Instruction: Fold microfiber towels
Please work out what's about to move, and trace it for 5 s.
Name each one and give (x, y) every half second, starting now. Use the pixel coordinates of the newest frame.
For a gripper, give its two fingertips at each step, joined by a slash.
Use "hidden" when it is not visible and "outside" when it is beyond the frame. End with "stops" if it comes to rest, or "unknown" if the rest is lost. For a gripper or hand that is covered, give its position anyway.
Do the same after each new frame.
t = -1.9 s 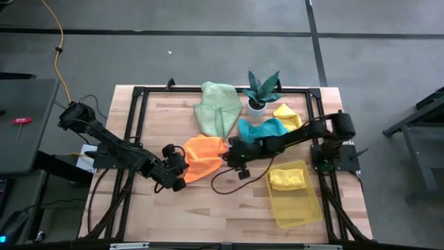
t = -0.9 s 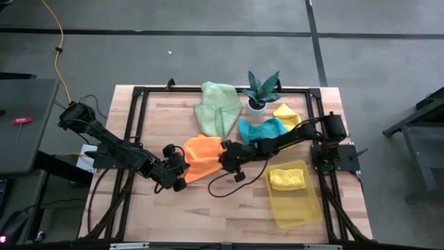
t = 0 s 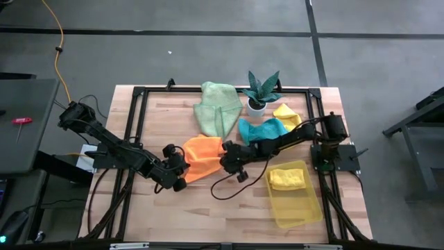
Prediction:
orange microfiber towel: (203, 156) (203, 156) (206, 150) (212, 133) (209, 115) (207, 131) (203, 160) (211, 176) (212, 180) stops
robot's left gripper: (190, 166)/(190, 166) (190, 166)/(190, 166) (185, 143)/(185, 143) (173, 109)/(173, 109) (166, 93)/(166, 93) (169, 134)/(169, 134) (160, 183)/(160, 183) (161, 217)/(161, 217) (172, 211)/(172, 211) (182, 218)/(180, 222) (186, 217)/(181, 226)
robot's right gripper: (224, 169)/(221, 164) (222, 167)/(222, 166) (227, 148)/(227, 147) (245, 117)/(245, 117) (248, 101)/(248, 101) (244, 142)/(244, 142) (236, 178)/(236, 178) (245, 208)/(245, 208) stops

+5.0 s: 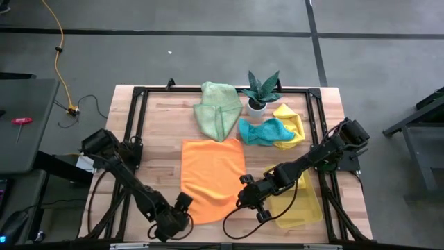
orange microfiber towel: (212, 180) (212, 180) (211, 181) (207, 184) (205, 181) (205, 174) (205, 171) stops
robot's left gripper: (186, 217)/(181, 226) (187, 219)/(183, 225) (185, 220)/(184, 220) (174, 225)/(174, 225) (177, 197)/(177, 197) (180, 173)/(180, 173) (180, 165)/(180, 165) (176, 161)/(176, 161) (176, 159)/(176, 159) (177, 156)/(177, 157) (177, 154)/(178, 156)
robot's right gripper: (244, 207)/(244, 207) (244, 207)/(244, 207) (244, 207)/(244, 207) (244, 213)/(244, 213) (233, 191)/(233, 191) (231, 163)/(231, 163) (236, 155)/(236, 155) stops

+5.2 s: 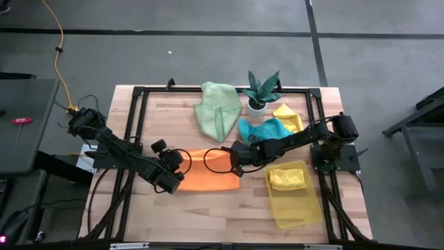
orange microfiber towel: (205, 170) (205, 170) (205, 169) (205, 169) (205, 169) (205, 169) (205, 169) (205, 169) (210, 169) (218, 168) (217, 168)
robot's left gripper: (176, 153)/(178, 157) (174, 143)/(177, 149) (180, 168)/(180, 174) (189, 171)/(187, 176) (180, 166)/(179, 169) (178, 176)/(177, 179) stops
robot's right gripper: (236, 155)/(237, 153) (236, 147)/(239, 140) (236, 157)/(238, 150) (245, 158)/(248, 151) (239, 165)/(243, 159) (235, 172)/(239, 167) (235, 168)/(244, 164) (233, 168)/(242, 165) (240, 167)/(245, 165) (251, 165)/(255, 162) (247, 168)/(251, 166)

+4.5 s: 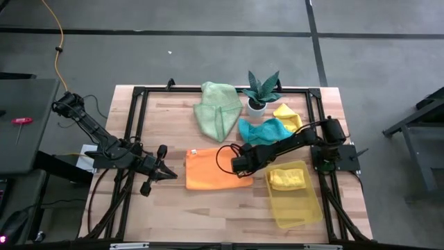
orange microfiber towel: (218, 168) (217, 168) (220, 168) (224, 167) (222, 167) (218, 167) (214, 167) (211, 167) stops
robot's right gripper: (251, 165)/(255, 162) (247, 168)/(251, 166) (248, 166)/(249, 166) (250, 161)/(250, 161) (241, 163)/(241, 163) (226, 164)/(226, 164) (216, 167)/(216, 167) (208, 167)/(208, 167) (202, 167)/(202, 167) (201, 169)/(201, 169) (199, 172)/(200, 171)

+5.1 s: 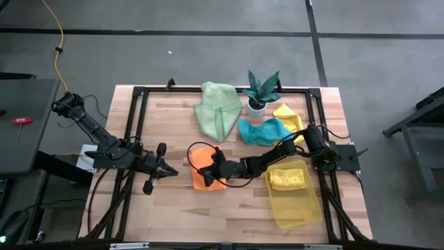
robot's left gripper: (178, 174)/(178, 175) (178, 174)/(178, 175) (182, 173)/(182, 173) (187, 173)/(187, 173) (188, 169)/(188, 169) (191, 164)/(191, 164) (185, 171)/(185, 171) stops
robot's right gripper: (198, 172)/(199, 170) (204, 173)/(207, 167) (227, 166)/(231, 161) (241, 152)/(246, 148) (233, 157)/(235, 152) (225, 148)/(227, 143) (222, 151)/(226, 147) (220, 166)/(224, 162) (219, 169)/(225, 167) (214, 175)/(220, 173) (222, 171)/(223, 170)

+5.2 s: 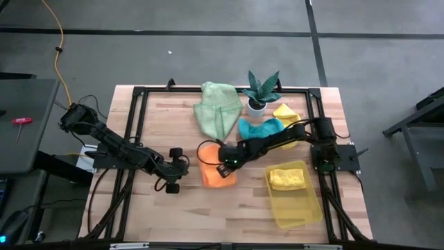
orange microfiber towel: (216, 165) (229, 160) (229, 158) (229, 158) (230, 158) (231, 158) (229, 159) (222, 161) (219, 163) stops
robot's left gripper: (187, 173)/(187, 173) (189, 174)/(189, 174) (189, 174)/(189, 174) (189, 174)/(189, 174) (189, 174)/(189, 174) (189, 174)/(189, 174) (189, 174)/(189, 174) (189, 174)/(189, 174) (200, 168)/(200, 168) (203, 167)/(203, 167) (203, 167)/(203, 167)
robot's right gripper: (230, 167)/(231, 166) (242, 160)/(243, 159) (240, 158)/(242, 157) (241, 154)/(245, 152) (241, 155)/(245, 152) (245, 151)/(245, 151) (234, 155)/(234, 155) (223, 159)/(223, 159) (218, 164)/(218, 164) (214, 168)/(214, 168) (211, 170)/(211, 170)

